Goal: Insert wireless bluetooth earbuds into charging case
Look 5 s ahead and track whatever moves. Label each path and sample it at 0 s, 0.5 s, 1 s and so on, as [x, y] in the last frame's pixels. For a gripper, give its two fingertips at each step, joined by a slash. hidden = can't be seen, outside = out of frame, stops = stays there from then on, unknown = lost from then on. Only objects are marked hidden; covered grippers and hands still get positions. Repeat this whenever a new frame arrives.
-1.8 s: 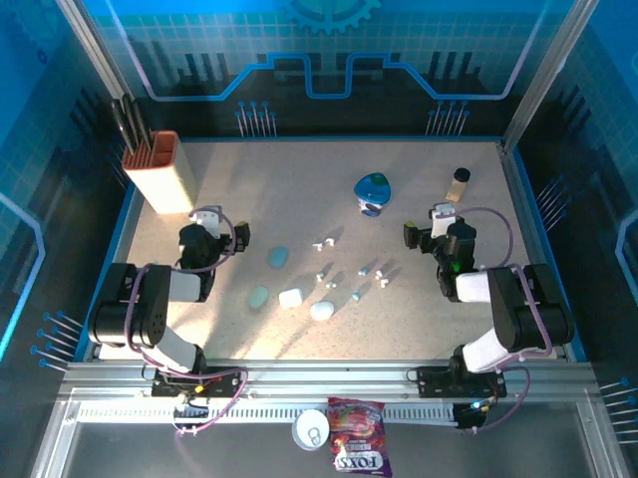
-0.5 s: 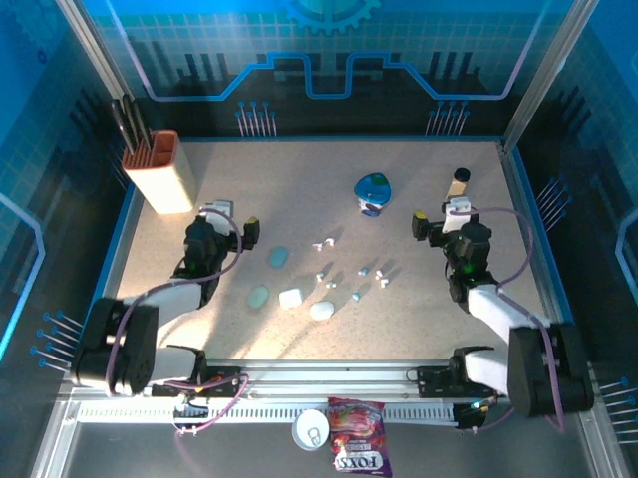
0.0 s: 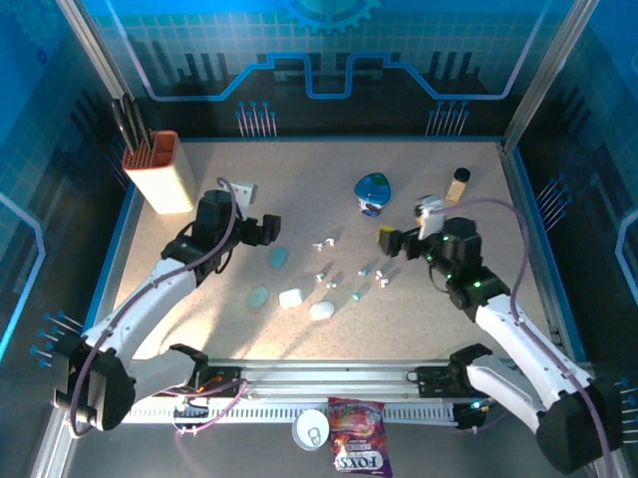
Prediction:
light blue charging case: [278, 257] [278, 257] [278, 257] [278, 257] [291, 251] [311, 244] [320, 248] [330, 243] [340, 231] [350, 219] [354, 219]
robot's left gripper: [238, 210]/[273, 219] [255, 246]/[284, 255] [267, 253]/[286, 261] [272, 256]/[285, 261] [282, 255]/[291, 259] [311, 247]/[316, 255] [322, 254]/[326, 264] [322, 254]/[326, 268] [318, 219]/[336, 249] [333, 210]/[347, 240] [350, 212]/[358, 238]
robot's right gripper: [388, 222]/[422, 214] [333, 268]/[361, 250] [331, 261]/[360, 244] [344, 250]/[376, 238] [361, 238]/[391, 238] [345, 241]/[367, 249] [329, 248]/[341, 256] [329, 253]/[333, 256] [347, 230]/[349, 233] [360, 212]/[359, 216] [365, 213]/[363, 218]

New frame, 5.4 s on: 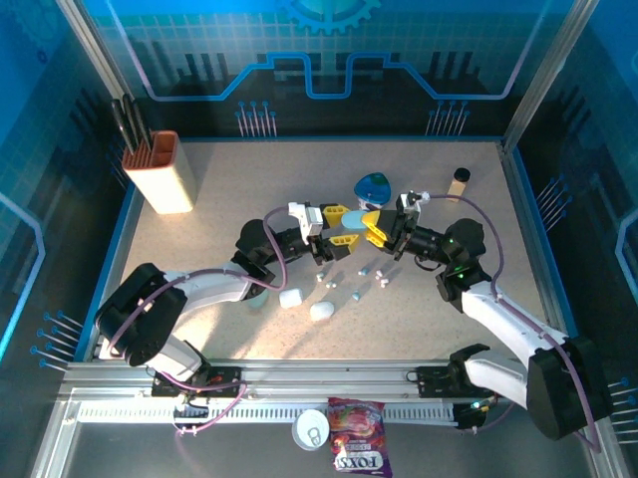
light blue charging case: [356, 220] [357, 221] [357, 224] [356, 228] [355, 235] [354, 240] [354, 238] [352, 236] [350, 235] stops
robot's left gripper: [354, 214]/[360, 235] [356, 216]/[361, 234] [360, 219]/[364, 236] [362, 223]/[365, 237] [356, 235]/[357, 247] [358, 240]/[358, 252] [358, 239]/[358, 250] [358, 240]/[357, 252] [353, 235]/[352, 247] [352, 241]/[350, 253] [351, 239]/[349, 252]
robot's right gripper: [366, 213]/[364, 218] [366, 214]/[364, 219] [366, 216]/[364, 221] [375, 214]/[371, 228] [376, 228]/[394, 213] [356, 247]/[377, 218] [360, 237]/[383, 211] [364, 220]/[391, 201] [368, 225]/[392, 202] [356, 222]/[369, 208] [356, 220]/[357, 219]

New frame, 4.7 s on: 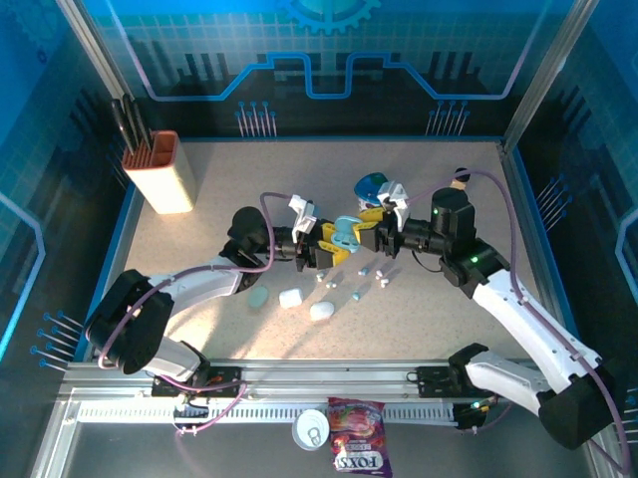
light blue charging case: [346, 234] [349, 230] [348, 226] [346, 226] [346, 227] [338, 220] [329, 214] [323, 209] stops
robot's left gripper: [351, 240]/[349, 252] [352, 236]/[349, 255] [352, 229]/[351, 250] [352, 230]/[351, 248] [352, 233]/[351, 244] [343, 226]/[344, 237] [331, 205]/[334, 217] [328, 211]/[332, 224] stops
robot's right gripper: [355, 221]/[361, 214] [359, 216]/[359, 215] [361, 209]/[361, 208] [356, 211]/[357, 210] [353, 215]/[358, 210] [370, 220]/[392, 204] [375, 251]/[392, 259] [363, 263]/[375, 274] [360, 263]/[370, 274] [363, 261]/[372, 270] [364, 261]/[370, 268]

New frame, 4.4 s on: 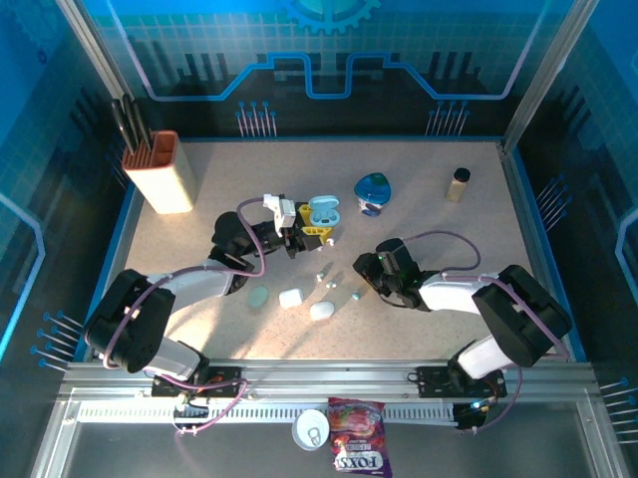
light blue charging case: [324, 211] [324, 211] [325, 212] [326, 213] [330, 218] [334, 224] [337, 228] stops
robot's left gripper: [329, 213]/[332, 226] [330, 214]/[333, 227] [330, 214]/[333, 227] [331, 213]/[334, 227] [333, 218]/[338, 230] [339, 227]/[343, 240] [340, 230]/[345, 242] [340, 232]/[345, 244] stops
robot's right gripper: [363, 261]/[371, 270] [364, 260]/[371, 268] [366, 262]/[368, 265] [373, 257]/[376, 259] [392, 269]/[396, 271] [395, 271]/[399, 273] [397, 266]/[400, 267] [384, 246]/[388, 247] [350, 227]/[353, 228] [340, 226]/[343, 227] [341, 232]/[344, 232]

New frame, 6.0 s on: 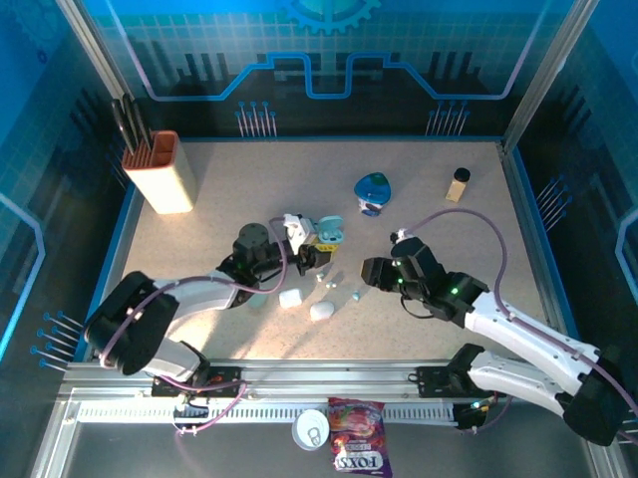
light blue charging case: [330, 230] [310, 227] [308, 233] [308, 235] stops
light blue earbud: [326, 235] [306, 233] [304, 239] [304, 241] stops
light blue earbud: [356, 296] hidden hidden hidden hidden hidden hidden [347, 284] [347, 284] [346, 287] [345, 290]
robot's left gripper: [333, 233]/[338, 244] [310, 228]/[318, 239] [310, 239]/[316, 250] stops
robot's right gripper: [370, 262]/[385, 265] [345, 295]/[357, 300] [346, 292]/[357, 298] [351, 278]/[362, 285] [356, 278]/[367, 285] [366, 273]/[378, 281] [354, 274]/[367, 281] [348, 261]/[363, 266] [336, 265]/[350, 268] [340, 273]/[353, 276] [340, 284]/[354, 287]

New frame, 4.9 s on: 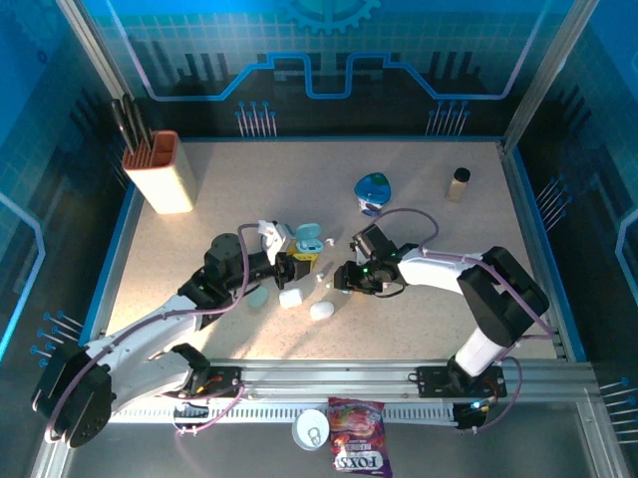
light blue charging case: [309, 239] [309, 239] [308, 239] [311, 239] [320, 243] stops
light blue earbud: [305, 245] [305, 245] [304, 245] [307, 245] [314, 248] [318, 252] [317, 250] [316, 249] [315, 250] [314, 250] hidden
light blue earbud: [345, 290] hidden hidden [356, 289] hidden [329, 251] [328, 252] [327, 251] hidden hidden hidden
robot's left gripper: [310, 244]/[317, 255] [310, 244]/[317, 255] [310, 244]/[316, 255] [311, 243]/[318, 255] [322, 248]/[327, 259] [328, 253]/[331, 265] [328, 251]/[330, 263] [326, 249]/[330, 261] [326, 247]/[329, 259] [326, 247]/[329, 259] [324, 242]/[328, 254]
robot's right gripper: [340, 282]/[354, 285] [342, 286]/[355, 288] [351, 286]/[356, 287] [356, 270]/[361, 271] [346, 240]/[349, 239] [332, 242]/[335, 240] [329, 244]/[332, 242] [329, 243]/[337, 239] [335, 235]/[349, 228] [322, 234]/[332, 226] [338, 227]/[350, 230]

